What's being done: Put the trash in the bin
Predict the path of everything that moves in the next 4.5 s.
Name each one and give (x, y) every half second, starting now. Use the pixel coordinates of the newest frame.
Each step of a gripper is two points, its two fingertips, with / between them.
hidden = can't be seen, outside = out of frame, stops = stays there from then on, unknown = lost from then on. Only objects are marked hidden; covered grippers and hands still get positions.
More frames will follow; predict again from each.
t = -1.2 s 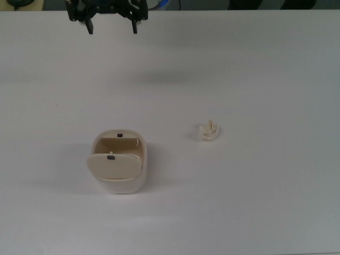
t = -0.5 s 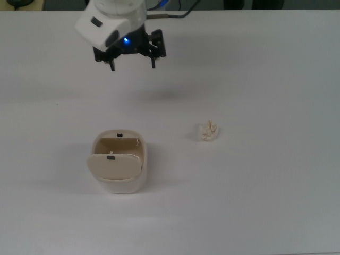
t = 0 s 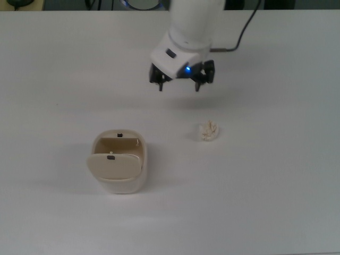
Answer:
crumpled paper ball: (209, 131) (204, 140) (202, 150) (204, 152) (205, 152) (205, 153) (209, 154) (153, 134) (111, 135) hidden
gripper: (159, 87)/(193, 87) (181, 117)/(211, 119) (191, 119)/(221, 121) (196, 133)/(227, 137) (197, 142)/(228, 146) (188, 154)/(217, 159) (200, 159)/(214, 162) (163, 137)/(178, 141) (91, 136)/(104, 142) (97, 139)/(117, 147)

